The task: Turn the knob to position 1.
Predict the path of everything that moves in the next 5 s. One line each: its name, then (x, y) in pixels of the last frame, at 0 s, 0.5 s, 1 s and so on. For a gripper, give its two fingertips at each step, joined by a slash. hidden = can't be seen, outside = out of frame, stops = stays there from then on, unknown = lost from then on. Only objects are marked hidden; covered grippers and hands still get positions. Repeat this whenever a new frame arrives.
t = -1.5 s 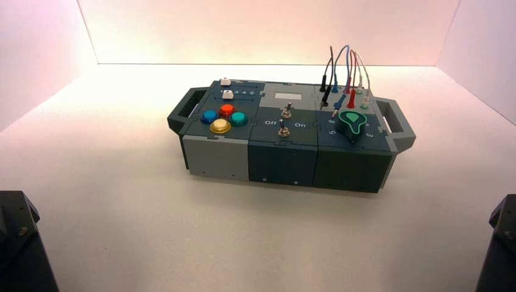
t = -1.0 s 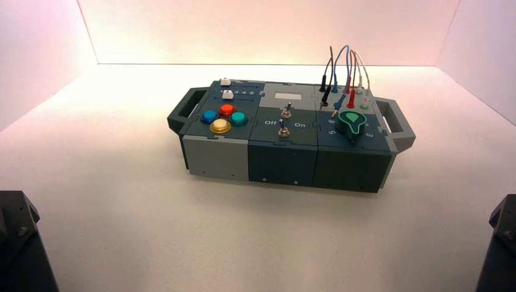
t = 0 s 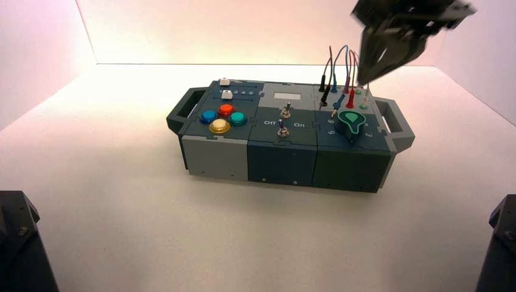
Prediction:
robot's left gripper: outside outside outside outside outside outside (134, 2)/(134, 2) (139, 9)/(139, 9) (147, 20)/(147, 20) stops
robot's right gripper: (364, 80)/(364, 80) (353, 106)/(353, 106) (347, 127)/(347, 127) (344, 146)/(344, 146) (344, 141)/(345, 141) (347, 135)/(347, 135) (351, 134)/(351, 134) (361, 127)/(361, 127) (367, 128)/(367, 128) (371, 133)/(371, 133) (378, 129)/(378, 129)

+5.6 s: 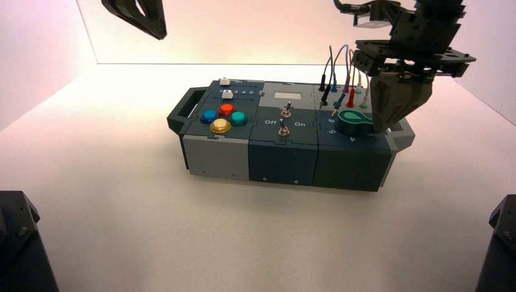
robot's right gripper: (380, 127)/(380, 127) (373, 122)/(373, 122) (377, 123)/(377, 123) (383, 118)/(383, 118) (376, 112)/(376, 112) (373, 108)/(373, 108) (370, 106)/(370, 106) (367, 105)/(368, 105) (362, 103)/(362, 103) stops

